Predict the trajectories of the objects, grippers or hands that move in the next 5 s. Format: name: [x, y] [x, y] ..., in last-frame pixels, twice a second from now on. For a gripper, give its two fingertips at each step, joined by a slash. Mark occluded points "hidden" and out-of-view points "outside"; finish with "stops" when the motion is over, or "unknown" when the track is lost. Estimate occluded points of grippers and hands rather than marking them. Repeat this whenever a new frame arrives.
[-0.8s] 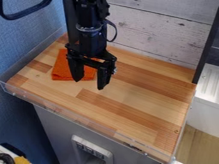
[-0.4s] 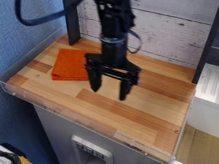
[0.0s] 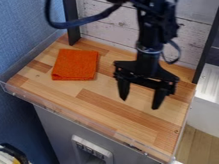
black robot gripper: [124, 101]/[154, 110] [135, 104]/[166, 113] [141, 106]/[173, 114] [144, 102]/[177, 110] [148, 99]/[181, 106] [149, 99]/[181, 106] [147, 99]/[179, 106] [145, 100]/[177, 108] [143, 104]/[176, 111] [141, 107]/[174, 114] [140, 109]/[173, 116]

